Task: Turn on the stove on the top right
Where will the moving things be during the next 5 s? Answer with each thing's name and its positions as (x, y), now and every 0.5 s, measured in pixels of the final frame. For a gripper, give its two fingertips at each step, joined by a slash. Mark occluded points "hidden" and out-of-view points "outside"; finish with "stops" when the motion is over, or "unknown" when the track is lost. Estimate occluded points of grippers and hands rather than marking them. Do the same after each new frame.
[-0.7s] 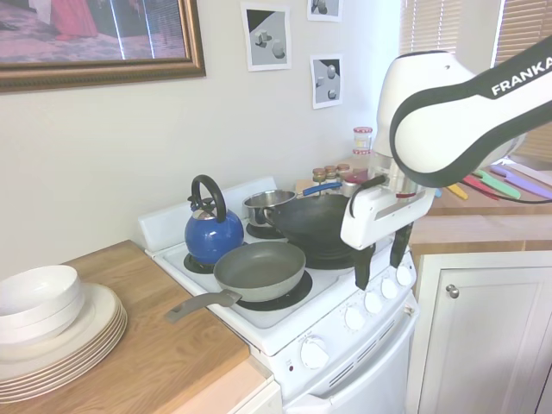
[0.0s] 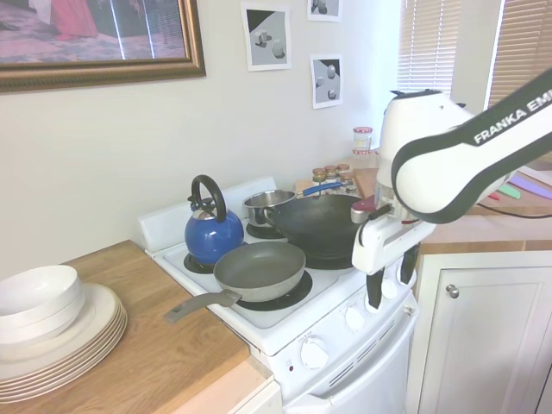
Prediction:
gripper: (404, 283)/(379, 302) (415, 283)/(392, 299) (409, 281)/(387, 297) (409, 280)/(393, 292) (404, 284)/(399, 287) (402, 282)/(402, 282) (395, 280)/(395, 280) (391, 280)/(391, 280) (387, 288)/(387, 288) (389, 297)/(389, 297) (389, 300)/(389, 300)

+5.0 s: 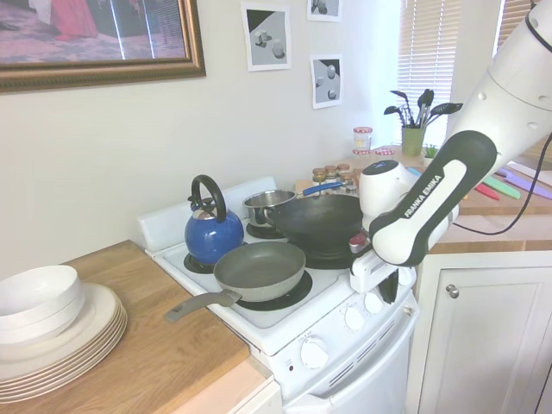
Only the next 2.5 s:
gripper: (389, 300)/(389, 300) (386, 296)/(386, 296) (399, 296)/(399, 296) (400, 296)/(400, 296) (405, 291)/(395, 298) (409, 288)/(391, 302)

